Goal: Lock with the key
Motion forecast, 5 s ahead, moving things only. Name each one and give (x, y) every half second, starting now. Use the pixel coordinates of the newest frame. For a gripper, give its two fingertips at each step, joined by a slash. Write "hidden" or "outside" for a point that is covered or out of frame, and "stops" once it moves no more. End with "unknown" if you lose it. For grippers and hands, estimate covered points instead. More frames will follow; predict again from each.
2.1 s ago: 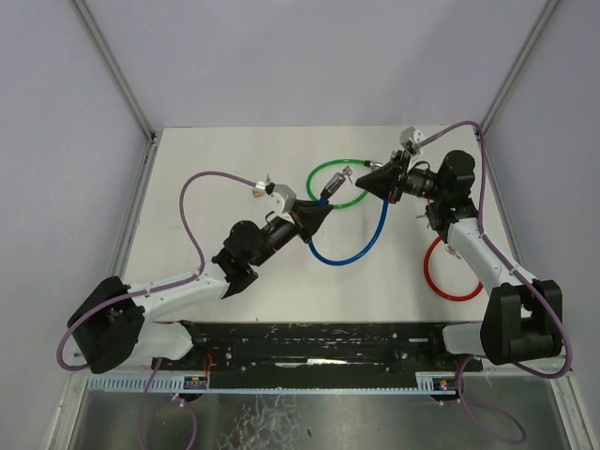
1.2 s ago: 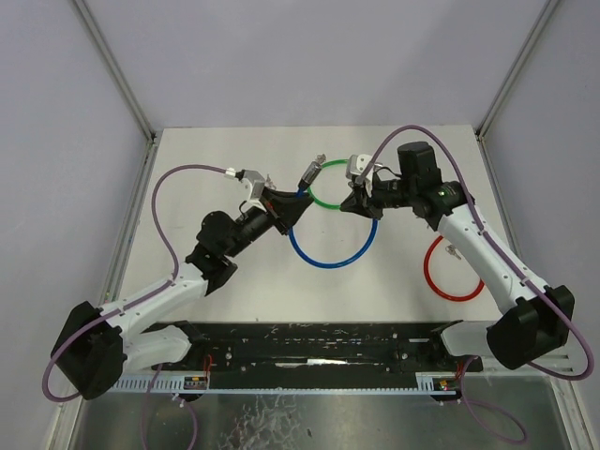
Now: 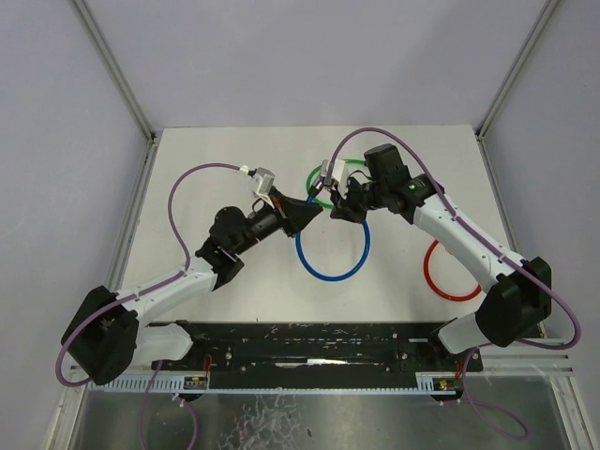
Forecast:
blue cable lock: (333, 233) (332, 231) (332, 230) (331, 230) (332, 232) (332, 234) (327, 232) (322, 231) stops
small silver keys on a ring: (325, 170) (326, 170) (327, 170) (331, 170) (339, 169) (345, 173) (344, 185) (343, 196) stops
robot's left gripper: (322, 206)/(323, 207) (325, 207)/(326, 208) (322, 202)/(323, 203) (315, 201)/(317, 202) (322, 202)/(324, 203) (329, 208)/(330, 210) (318, 195)/(319, 196) (316, 201)/(317, 203) (313, 206)/(314, 207) stops
robot's right gripper: (331, 216)/(331, 214) (333, 212)/(333, 211) (336, 210)/(337, 208) (332, 214)/(332, 212) (330, 217)/(330, 216) (331, 219)/(332, 218) (325, 205)/(325, 204) (322, 211)/(322, 209) (321, 225)/(324, 211) (336, 228)/(341, 209) (344, 225)/(347, 213)

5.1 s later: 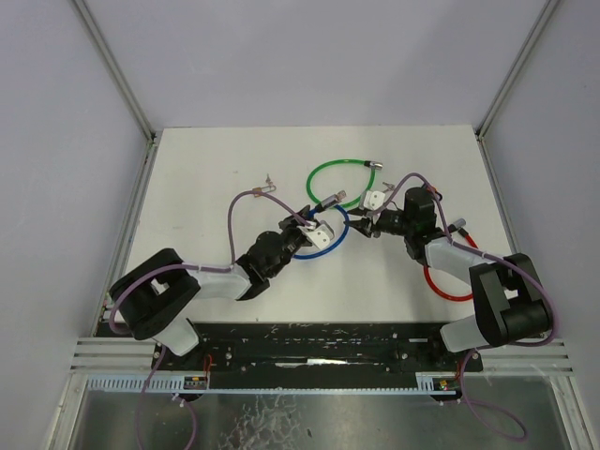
small silver keys on a ring: (341, 195) (344, 198) (345, 199) (347, 201) (347, 200) (349, 201) (350, 204) (349, 206) (350, 209) (354, 211) (358, 202)
robot's left gripper: (312, 208)/(313, 210) (314, 211)/(315, 213) (315, 209)/(316, 211) (316, 209)/(317, 211) (315, 212)/(316, 213) (316, 213)/(318, 215) (319, 215)/(320, 217) (319, 216)/(321, 218) (319, 217)/(320, 218) (324, 219)/(325, 221) (324, 212)/(325, 214)
robot's right gripper: (343, 222)/(346, 213) (343, 218)/(344, 216) (343, 222)/(343, 222) (345, 225)/(345, 225) (351, 233)/(353, 224) (371, 227)/(373, 205) (359, 202)/(362, 192) (351, 208)/(353, 202) (351, 206)/(351, 206) (356, 212)/(356, 212) (359, 204)/(359, 204)

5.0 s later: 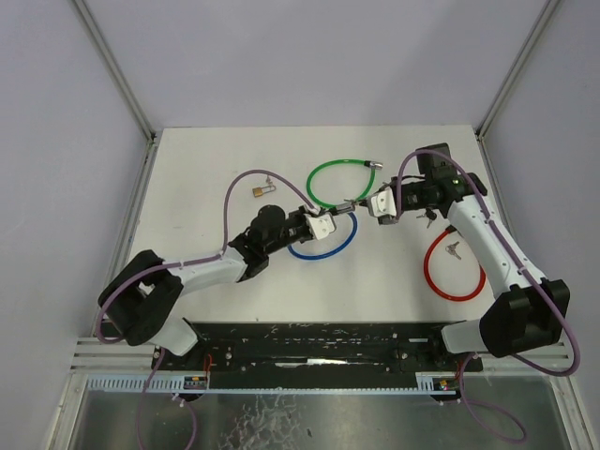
blue cable lock: (322, 233) (319, 242) (316, 250) (316, 250) (316, 250) (316, 250) (316, 250) (316, 250) (317, 250) stops
small silver keys on a ring: (357, 202) (356, 207) (355, 211) (357, 214) (356, 215) (355, 216) (355, 216) (356, 216) (358, 215) (360, 214) (362, 212)
robot's left gripper: (325, 212)/(326, 213) (329, 214)/(330, 216) (323, 226)/(324, 227) (325, 227)/(325, 228) (324, 227)/(325, 228) (324, 227)/(325, 229) (324, 227)/(325, 229) (324, 227)/(325, 229) (324, 227)/(325, 229) (328, 216)/(328, 218) (326, 225)/(326, 227)
robot's right gripper: (360, 202)/(360, 202) (369, 194)/(369, 194) (369, 217)/(366, 192) (356, 221)/(353, 205) (355, 219)/(353, 213) (354, 215)/(354, 215) (354, 219)/(352, 212) (354, 220)/(352, 209) (353, 215)/(353, 215) (362, 204)/(362, 204) (359, 214)/(359, 214)

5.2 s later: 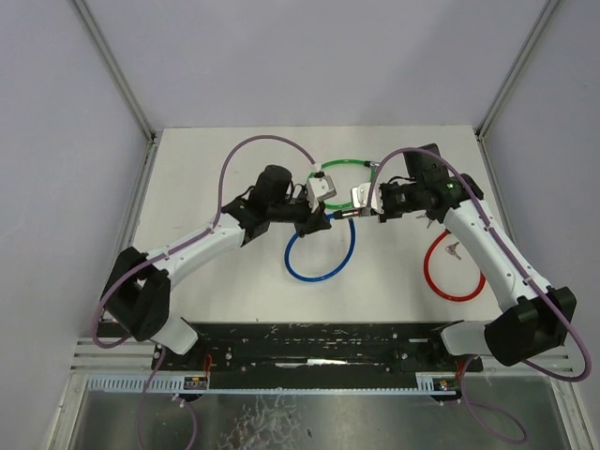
blue cable lock: (321, 247) (306, 250) (295, 217) (258, 196) (225, 194) (212, 204) (209, 210) stops
small silver keys on a ring: (363, 212) (362, 209) (355, 213) (349, 217) (344, 220) (342, 222) (341, 224) (339, 219) (335, 211) stops
robot's left gripper: (331, 224)/(332, 226) (312, 232)/(313, 234) (285, 191)/(287, 192) (228, 181)/(229, 181) (195, 192)/(196, 191) (180, 208)/(180, 206) (176, 222)/(179, 194) (236, 194)/(255, 187) (294, 222)/(307, 229) (322, 220)/(332, 223) (333, 222)/(340, 223)
robot's right gripper: (363, 208)/(363, 208) (363, 204)/(363, 204) (359, 208)/(359, 208) (349, 217)/(349, 217) (345, 220)/(345, 220) (344, 222)/(344, 222) (344, 223)/(344, 223) (341, 220)/(341, 220) (338, 209)/(338, 209) stops

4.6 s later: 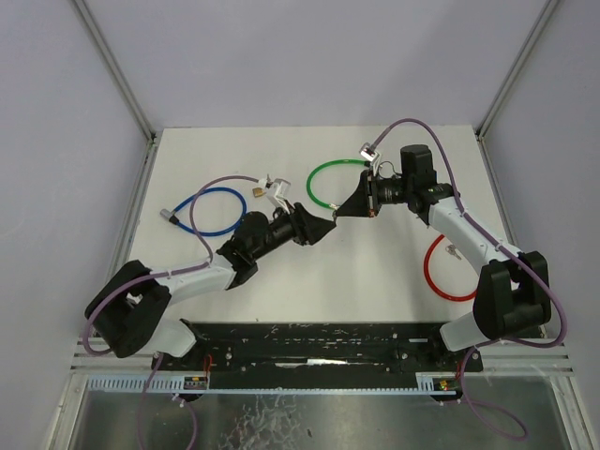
small silver keys on a ring: (335, 213) (334, 214) (333, 215) (322, 217) hidden hidden (220, 217) stops
small brass padlock: (264, 190) (264, 190) (264, 190) (264, 190) (264, 190) (264, 190) (264, 190) (264, 190) (265, 192) (272, 205) (273, 206)
robot's left gripper: (326, 220)/(335, 222) (334, 221)/(340, 222) (338, 222)/(338, 222) (300, 224)/(300, 224) (241, 216)/(241, 216) (223, 211)/(223, 211) (216, 210)/(226, 199) (242, 169)/(244, 168) (251, 183)/(254, 182) (263, 198)/(266, 197) (237, 169)/(262, 169)
robot's right gripper: (336, 212)/(336, 212) (336, 213)/(336, 213) (334, 215)/(336, 213) (335, 222)/(340, 215) (336, 222)/(341, 215) (337, 221)/(342, 214) (342, 217)/(348, 210) (347, 215)/(353, 208) (347, 215)/(353, 208) (347, 215)/(353, 208) (365, 208)/(379, 190)

